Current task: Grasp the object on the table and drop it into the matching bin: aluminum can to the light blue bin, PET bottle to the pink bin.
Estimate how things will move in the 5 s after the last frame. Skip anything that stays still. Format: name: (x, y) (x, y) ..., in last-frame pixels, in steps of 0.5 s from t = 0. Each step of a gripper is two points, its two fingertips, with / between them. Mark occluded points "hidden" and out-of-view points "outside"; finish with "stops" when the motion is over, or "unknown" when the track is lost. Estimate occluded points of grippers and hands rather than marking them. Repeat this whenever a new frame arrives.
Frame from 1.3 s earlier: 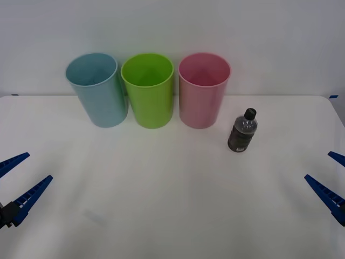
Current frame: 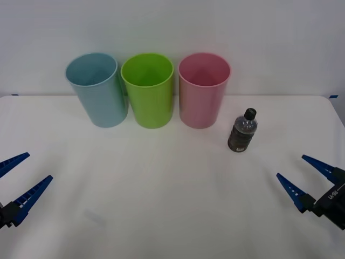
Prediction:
plastic bottle with black cap: (243, 131) (243, 131) (243, 131) (243, 131) (243, 131) (243, 131) (245, 129) (247, 128) (249, 106) (252, 79) (256, 52)
robot's right gripper: (280, 174)/(303, 157) (263, 164)/(288, 151) (248, 153)/(274, 143) (238, 144)/(263, 135) (228, 134)/(253, 126) (226, 133)/(249, 125) (234, 129)/(240, 127) (236, 127)/(241, 125) (241, 122)/(246, 119) (239, 91)/(245, 89) (238, 53)/(244, 51)

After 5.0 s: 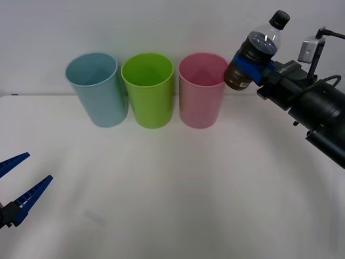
plastic bottle with black cap: (256, 52) (244, 35) (230, 24) (218, 22) (209, 50) (203, 81) (204, 89) (204, 95) stops
robot's right gripper: (238, 53)/(244, 51) (231, 31)/(237, 30) (216, 26)/(222, 25) (205, 25)/(211, 24) (198, 26)/(218, 24) (197, 28)/(224, 24) (211, 43)/(238, 35) (237, 74)/(263, 61) (264, 127)/(288, 108) (290, 172)/(316, 150) (311, 195)/(338, 172)

